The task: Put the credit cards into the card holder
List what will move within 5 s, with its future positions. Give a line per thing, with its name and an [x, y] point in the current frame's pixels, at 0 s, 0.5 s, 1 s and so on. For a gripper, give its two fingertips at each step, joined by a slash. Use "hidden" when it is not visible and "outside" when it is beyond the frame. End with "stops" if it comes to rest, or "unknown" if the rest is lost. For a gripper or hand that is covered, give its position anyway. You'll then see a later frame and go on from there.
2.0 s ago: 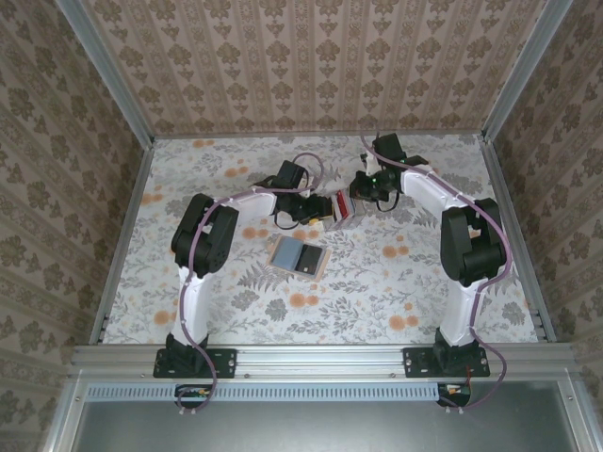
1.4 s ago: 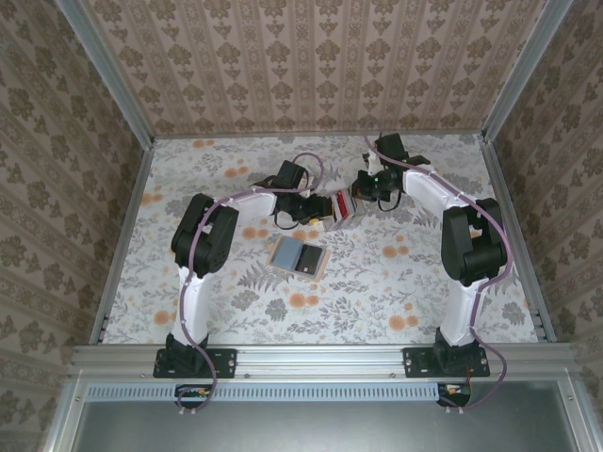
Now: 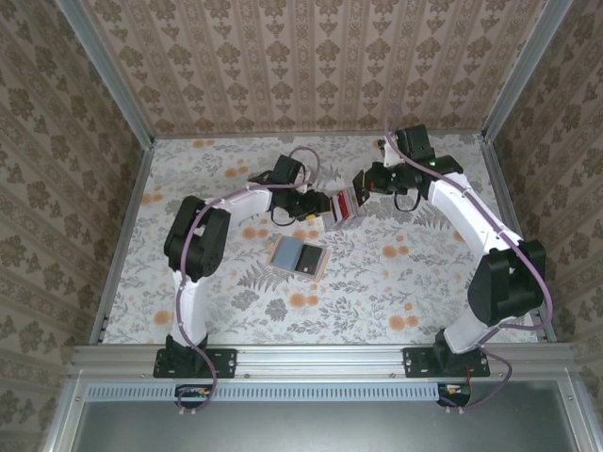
black credit card: [360, 187] [341, 211] [323, 234] [304, 257] [303, 255] [302, 254] [304, 257] [304, 258] [303, 257] [300, 257] [296, 256]
robot's left gripper: [318, 215]/[329, 211] [279, 218]/[290, 214] [268, 249]/[279, 246] [268, 251]/[278, 249] stops
robot's right gripper: [365, 183]/[365, 183] [331, 242]/[331, 242] [313, 253]/[313, 253] [311, 253]/[312, 253] [308, 254]/[308, 254] [308, 250]/[308, 250] [310, 253]/[310, 253] [308, 254]/[308, 254] stops

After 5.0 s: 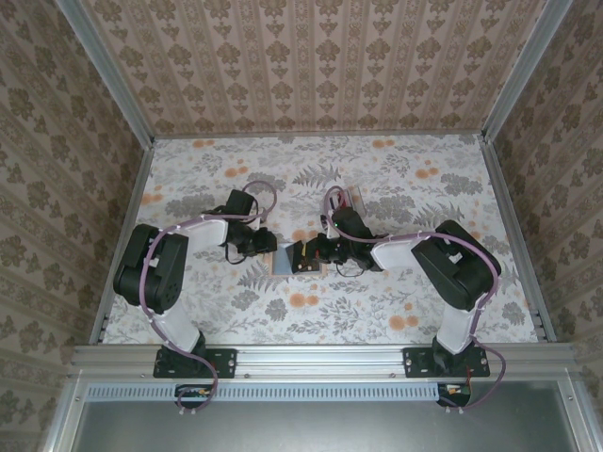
black credit card: [296, 256] [296, 254] [299, 255] [299, 256] [296, 258] [293, 259] [294, 262] [295, 266] [296, 268] stops
beige card holder with clear sleeves: [296, 258] [297, 257] [297, 258] [297, 259] [296, 261] [295, 264] [295, 267] [295, 270] stops
robot's left gripper: [268, 251]/[275, 250] [269, 251]/[275, 250] [269, 251]/[275, 250] [270, 251]/[276, 250] [270, 251]/[276, 250] [270, 251]/[274, 250] [271, 251]/[272, 251] [272, 251]/[272, 251] [267, 250]/[272, 249] [284, 266]/[286, 266] [282, 282]/[282, 282]
robot's right gripper: [304, 253]/[304, 253] [305, 248]/[305, 248] [309, 250]/[309, 250] [308, 249]/[308, 249] [304, 252]/[304, 252] [302, 255]/[302, 255] [303, 258]/[303, 258] [300, 263]/[304, 263] [299, 266]/[307, 266] stops

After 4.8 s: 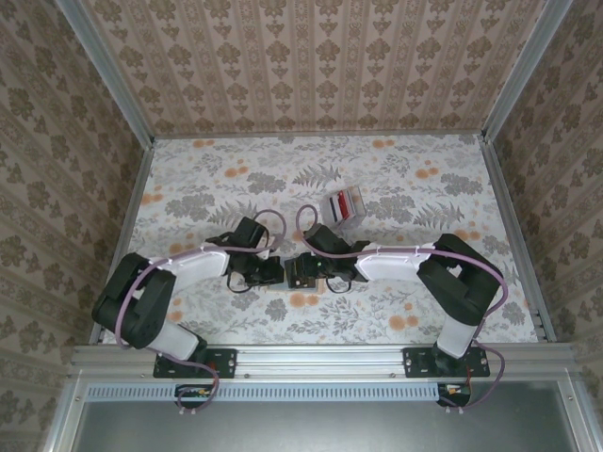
black credit card: [295, 273] [295, 273] [294, 273] [293, 273] [290, 273] [287, 273] [287, 273] [287, 272] [287, 271] [284, 271] [285, 265]
robot's left gripper: [281, 281]/[282, 281] [283, 281]/[284, 281] [258, 277]/[265, 276] [253, 285]/[260, 283] [254, 285]/[259, 283] [254, 286]/[259, 284] [249, 274]/[262, 270] [257, 273]/[258, 272] [262, 271]/[263, 271] [267, 270]/[267, 270] [265, 253]/[265, 253]
robot's right gripper: [299, 268]/[306, 267] [298, 273]/[303, 273] [294, 273]/[302, 273] [301, 274]/[307, 274] [295, 273]/[299, 273] [286, 276]/[290, 275] [288, 272]/[292, 271] [291, 272]/[295, 272] [294, 273]/[297, 273] [287, 274]/[291, 274] [290, 271]/[300, 270]

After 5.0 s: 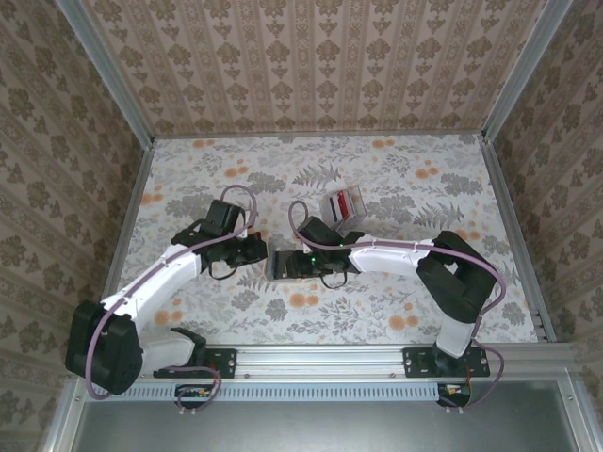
black credit card: [285, 265] [282, 265] [279, 264] [275, 268] stops
robot's left gripper: [265, 254]/[265, 253] [264, 258]/[265, 258] [257, 262]/[257, 262] [245, 276]/[256, 273] [259, 265]/[267, 263] [270, 266]/[275, 265] [271, 268]/[275, 266] [272, 268]/[276, 267] [275, 268]/[278, 267] [275, 268]/[278, 267] [269, 268]/[274, 267]
robot's right gripper: [290, 271]/[300, 270] [276, 270]/[285, 270] [272, 267]/[283, 266] [301, 265]/[313, 265] [300, 270]/[312, 270] [299, 269]/[311, 268] [298, 266]/[310, 266] [296, 269]/[308, 268] [294, 268]/[306, 268] [286, 262]/[297, 264] [273, 257]/[283, 260]

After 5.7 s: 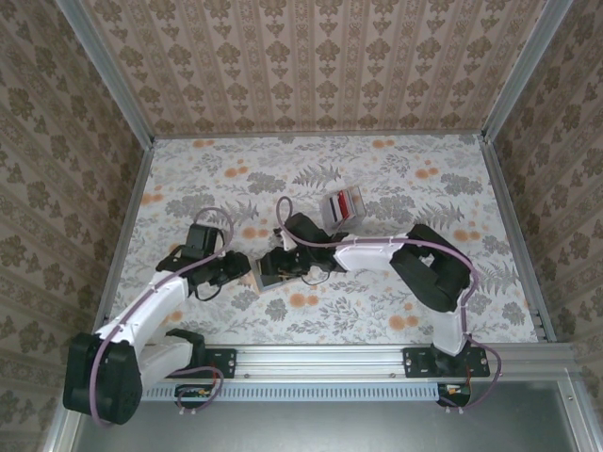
robot's left gripper: [240, 270]/[247, 267] [252, 278]/[260, 275] [253, 278]/[260, 274] [253, 278]/[261, 275] [254, 278]/[261, 275] [243, 270]/[251, 267] [244, 277]/[252, 273] [241, 281]/[254, 275] [224, 282]/[240, 276] [234, 286]/[238, 284] [241, 258]/[241, 258]
robot's right gripper: [261, 270]/[272, 272] [292, 258]/[303, 260] [294, 265]/[306, 266] [289, 266]/[301, 266] [275, 264]/[286, 265] [264, 266]/[276, 267] [270, 268]/[282, 268] [282, 265]/[294, 265] stops

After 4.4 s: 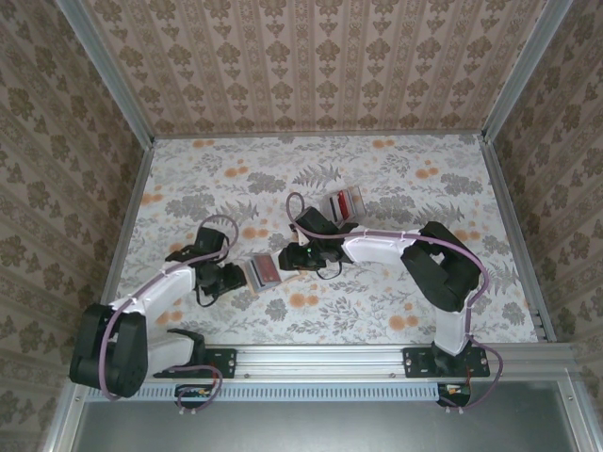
beige card holder with clear sleeves: [276, 269] [280, 266] [285, 262] [286, 261] [283, 265] stops
robot's left gripper: [228, 288]/[240, 283] [238, 264]/[238, 264] [261, 255]/[262, 255] [261, 256]/[261, 256] [251, 268]/[251, 268] [248, 276]/[248, 276] stops
robot's right gripper: [282, 266]/[294, 266] [281, 268]/[293, 269] [282, 267]/[293, 268] [301, 265]/[313, 267] [300, 262]/[312, 263] [281, 261]/[292, 261] [264, 270]/[276, 270] [289, 252]/[302, 252] [292, 264]/[305, 264] [277, 261]/[289, 261] [267, 267]/[279, 267]

